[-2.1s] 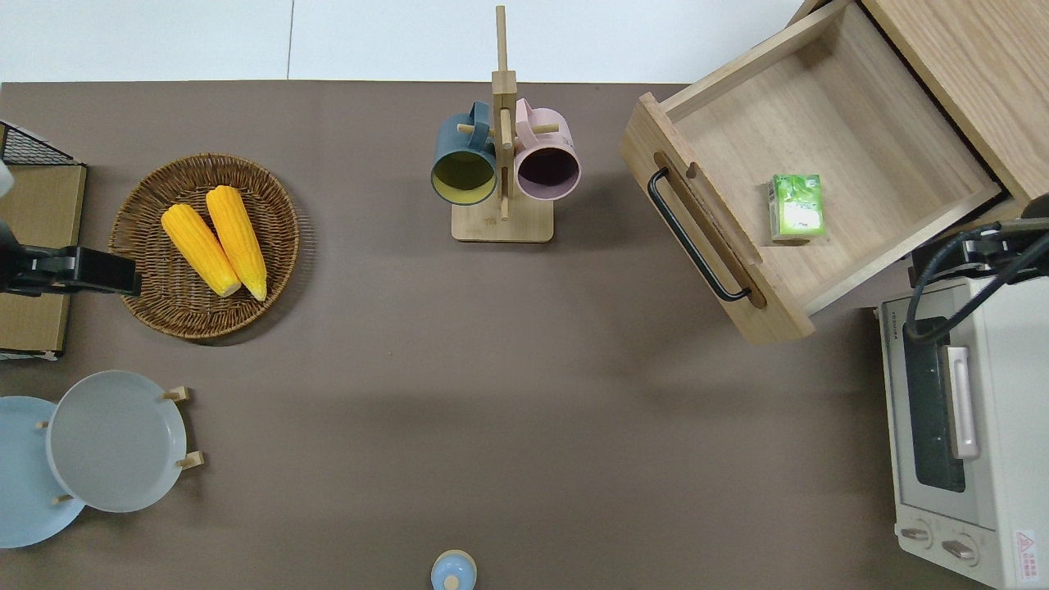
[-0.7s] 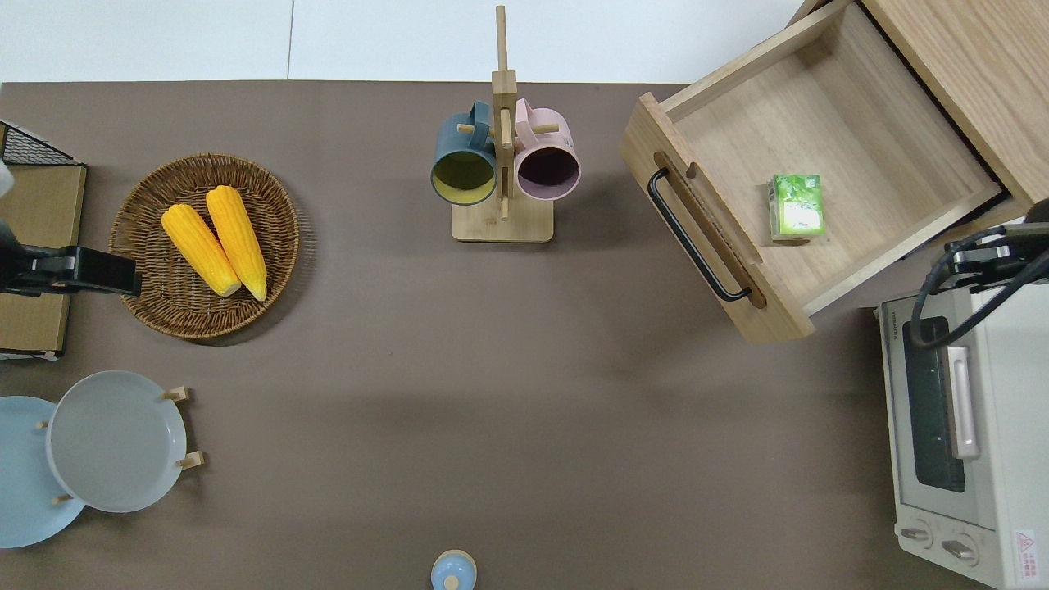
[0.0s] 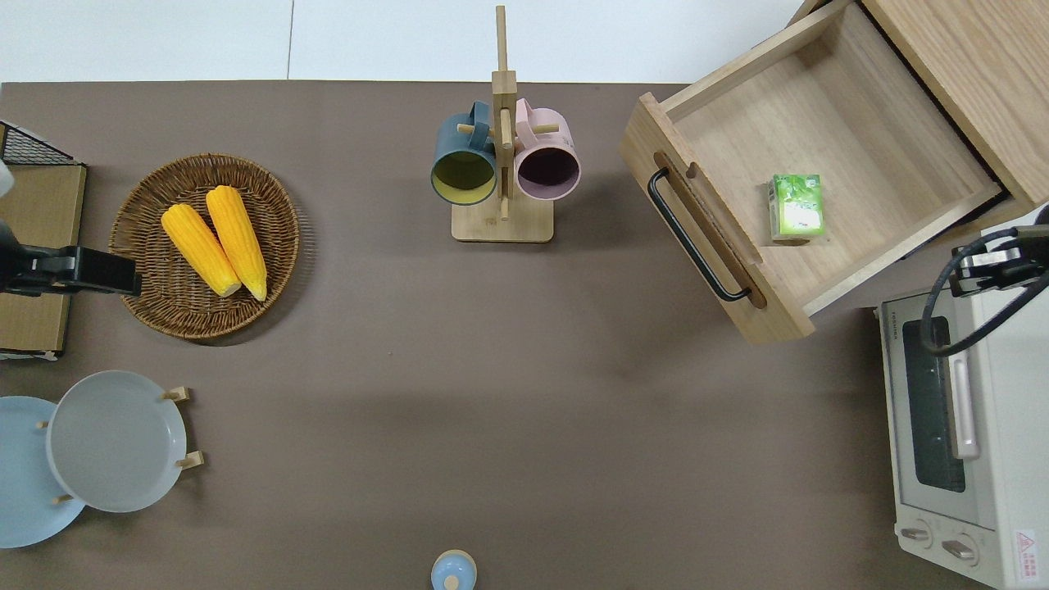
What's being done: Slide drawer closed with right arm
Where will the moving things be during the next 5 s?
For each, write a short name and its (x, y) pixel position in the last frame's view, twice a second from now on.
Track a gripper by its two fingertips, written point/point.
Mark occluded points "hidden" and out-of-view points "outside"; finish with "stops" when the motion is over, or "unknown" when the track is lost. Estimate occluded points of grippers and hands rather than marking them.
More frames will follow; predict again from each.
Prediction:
wooden drawer with black handle: (808, 170) (808, 170) (808, 170) (808, 170) (808, 170) (808, 170) (808, 170) (808, 170) (811, 168) (826, 158) (840, 149)
right gripper: (956, 259)/(956, 282) (965, 277)/(965, 300) (895, 299)/(895, 322) (820, 287)/(823, 307) (745, 270)/(751, 286) (675, 253)/(683, 266) (673, 236)/(681, 249) (686, 228)/(694, 241) (714, 213)/(722, 226) (737, 199)/(745, 212) (758, 188)/(766, 201)

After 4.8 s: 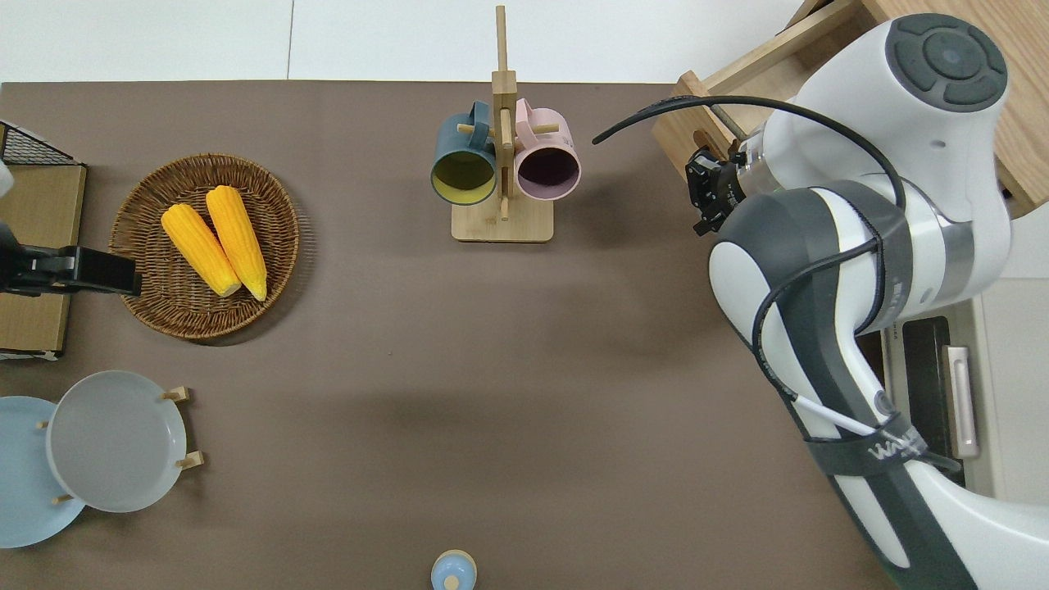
wooden drawer with black handle: (838, 151) (844, 146) (847, 144) (869, 131) (887, 120) (899, 113) (911, 106) (923, 98) stops
right gripper: (754, 190)/(762, 203) (763, 184)/(771, 197) (769, 181)/(777, 194) (805, 165)/(814, 178) (839, 153)/(847, 166) (864, 146)/(872, 160) (891, 141)/(899, 154) (920, 136)/(928, 149) (921, 136)/(929, 149) (888, 163)/(896, 179) (856, 195)/(862, 215)

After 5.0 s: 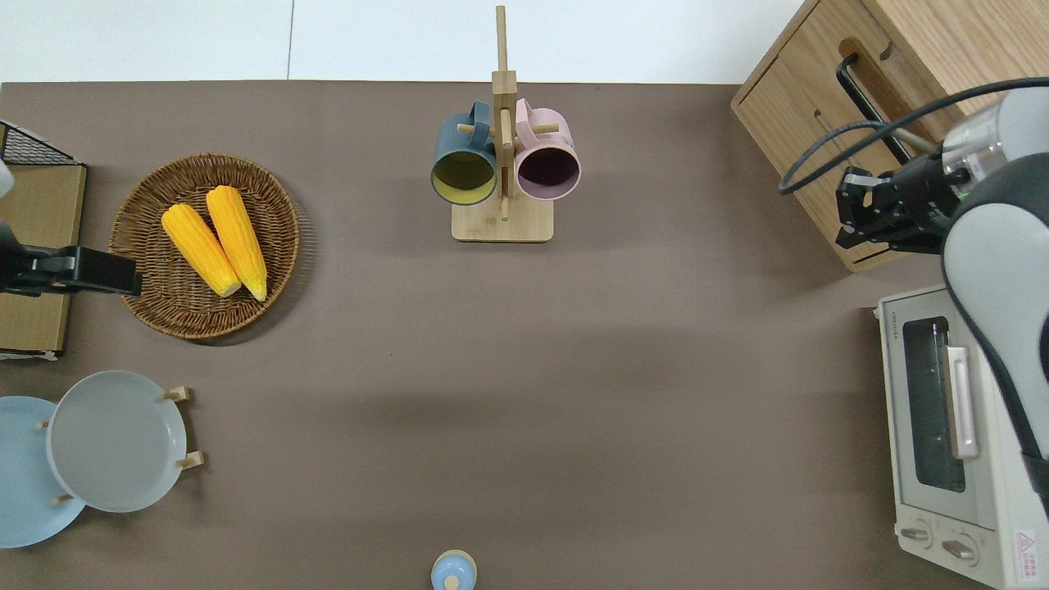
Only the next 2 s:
right gripper: (856, 195)/(862, 215) (914, 256)/(918, 277) (930, 288)/(932, 308) (937, 298)/(939, 318) (913, 292)/(915, 312)

